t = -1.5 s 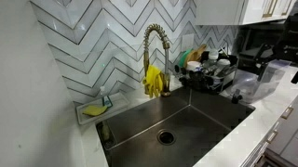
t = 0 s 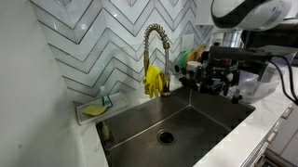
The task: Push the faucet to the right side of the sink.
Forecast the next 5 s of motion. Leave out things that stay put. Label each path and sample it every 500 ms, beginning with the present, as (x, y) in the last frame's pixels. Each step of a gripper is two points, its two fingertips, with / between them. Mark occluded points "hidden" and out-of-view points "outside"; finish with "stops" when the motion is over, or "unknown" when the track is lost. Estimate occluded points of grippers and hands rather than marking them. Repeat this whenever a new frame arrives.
gold spring-neck faucet: (157, 59) (157, 59) (157, 59) (157, 59) (157, 59) (157, 59) (159, 59) (163, 58) stops
yellow rubber gloves: (153, 81) (153, 81) (153, 81) (153, 81) (153, 81) (153, 81) (156, 80) (160, 78) stops
gripper: (224, 95)/(201, 93) (209, 91)/(188, 91) (202, 89)/(184, 92) (189, 80)/(176, 85) (177, 74)/(164, 79) (176, 73)/(163, 77) (180, 72)/(167, 75) (189, 67)/(176, 69) (196, 66)/(182, 68) (200, 68)/(185, 71) (230, 71)/(209, 73)

